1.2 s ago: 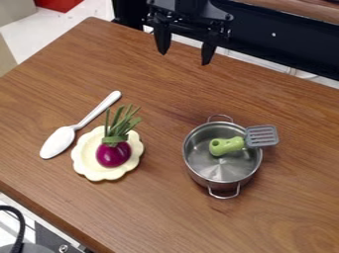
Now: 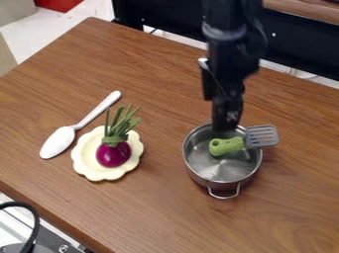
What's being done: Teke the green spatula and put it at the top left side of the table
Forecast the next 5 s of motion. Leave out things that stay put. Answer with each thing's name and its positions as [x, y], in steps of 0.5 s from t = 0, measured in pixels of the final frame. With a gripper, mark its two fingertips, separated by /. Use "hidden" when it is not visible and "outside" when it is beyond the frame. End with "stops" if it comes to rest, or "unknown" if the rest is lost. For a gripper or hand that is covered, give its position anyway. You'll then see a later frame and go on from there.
green-handled grey spatula: [244, 141] [244, 141] [244, 141] [244, 141] [244, 141] [243, 144] [242, 151] [237, 144] [227, 102] [208, 60] [159, 46]
black robot gripper: [209, 100]/[225, 130] [223, 110]/[230, 138] [223, 123]/[229, 151] [225, 133]/[227, 160] [227, 139]/[230, 166] [226, 146]/[228, 174] [225, 156]/[226, 179] [222, 152]/[224, 165] [211, 113]/[216, 124] [193, 74]/[200, 84] [145, 59]/[151, 68]

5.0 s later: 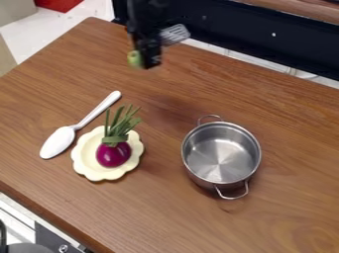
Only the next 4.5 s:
green-handled grey spatula: [159, 46] [137, 47] [117, 53] [117, 65] [127, 71] [131, 75] stops
black robot gripper: [145, 59]/[151, 68] [123, 58]/[129, 67] [103, 62]/[108, 71] [104, 73]/[107, 82] [115, 79]/[118, 88] [116, 78]/[119, 90] [120, 73]/[127, 95] [115, 46]/[127, 67] [130, 48]/[144, 71] [143, 56]/[160, 80]

